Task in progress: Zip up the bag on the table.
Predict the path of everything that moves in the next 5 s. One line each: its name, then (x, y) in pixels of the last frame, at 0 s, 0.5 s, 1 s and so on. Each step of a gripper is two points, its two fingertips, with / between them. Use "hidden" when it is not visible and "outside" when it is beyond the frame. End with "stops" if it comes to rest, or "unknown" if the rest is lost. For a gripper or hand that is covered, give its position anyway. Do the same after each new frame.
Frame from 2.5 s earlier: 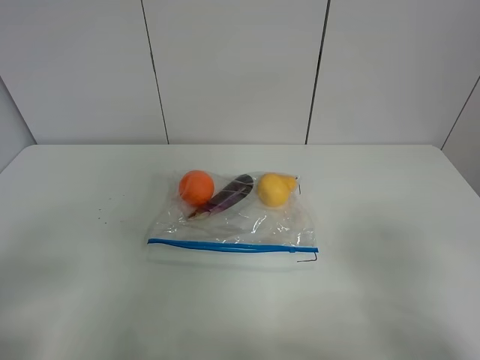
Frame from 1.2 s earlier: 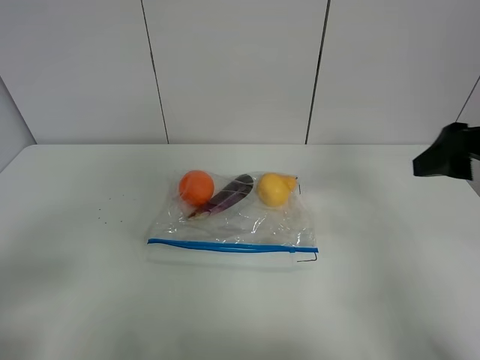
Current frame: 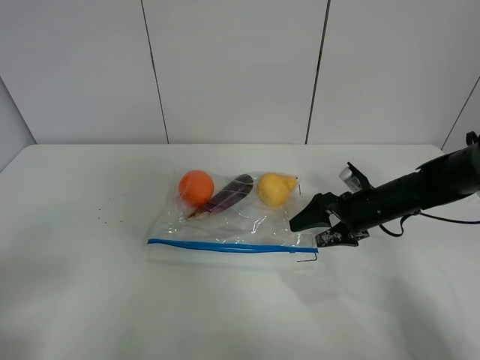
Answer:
right gripper: (290, 227)/(317, 241) (287, 227)/(311, 241) (283, 223)/(301, 238) (280, 224)/(297, 240) (282, 228)/(294, 240) (285, 233)/(294, 242) (286, 237)/(293, 244) (290, 237)/(295, 244) (293, 237)/(299, 244) (294, 239)/(298, 245) (294, 229)/(296, 234)

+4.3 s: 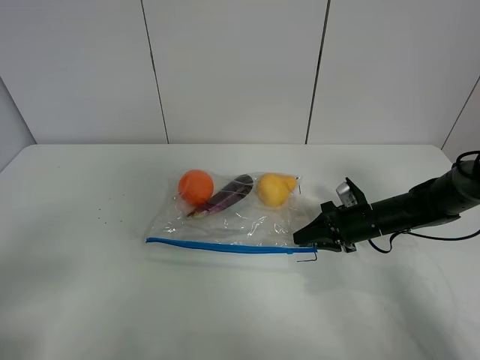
clear zip bag of produce with blue zipper: (233, 212) (232, 212) (232, 197) (232, 182) (232, 180) (232, 178) stops
left gripper: outside outside outside outside outside outside outside (1, 56)/(26, 118) (51, 52)/(76, 107) (153, 62)/(175, 118) (226, 88)/(244, 152)
right gripper: (293, 238)/(299, 245) (295, 239)/(297, 244) (293, 216)/(295, 221) (291, 193)/(293, 199) (291, 190)/(293, 196) (291, 187)/(293, 193) (291, 185)/(293, 191) stops

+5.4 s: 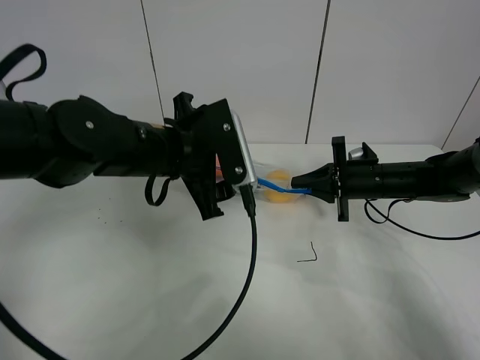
left gripper: (217, 120)/(235, 192) (249, 146)/(260, 213) (265, 160)/(274, 217) (274, 162)/(284, 207) (281, 167)/(290, 199) (285, 178)/(292, 203) (288, 188)/(294, 211) (290, 187)/(295, 203) (289, 185)/(293, 197) (287, 183)/(291, 191) (272, 182)/(275, 188)

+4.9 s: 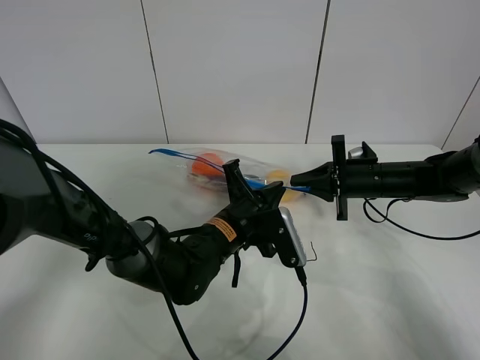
left gripper: (283, 182)/(286, 188) (240, 181)/(243, 186) (206, 171)/(209, 176) (176, 160)/(179, 166) (167, 158)/(170, 164) (142, 151)/(159, 169) (101, 156)/(143, 169) (56, 156)/(93, 152) (60, 167)/(98, 163) (63, 177)/(103, 175) (67, 188)/(107, 186)

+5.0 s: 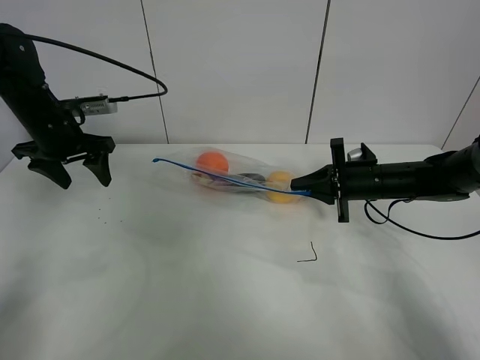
clear zip bag of produce with blue zipper: (235, 175) (234, 177) (234, 177) (234, 178) (233, 179) (233, 180) (234, 196) (233, 211) stops
left gripper: (67, 188)/(107, 186) (52, 199)/(95, 197) (0, 223)/(35, 220) outside outside outside outside outside outside outside outside
right gripper: (290, 184)/(292, 189) (290, 187)/(292, 193) (290, 187)/(292, 193) (290, 190)/(292, 195) (291, 191)/(292, 196) (291, 192)/(293, 197) (287, 185)/(298, 216) (303, 184)/(333, 210) (344, 177)/(387, 182) (358, 181)/(404, 181) (395, 241)/(442, 238)

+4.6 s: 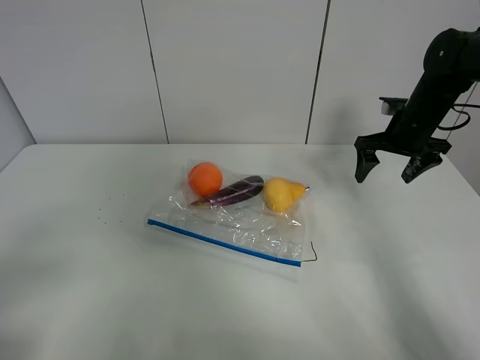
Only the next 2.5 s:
right gripper: (359, 182)/(406, 182) (404, 256)/(451, 252) (431, 300)/(478, 294) outside outside outside

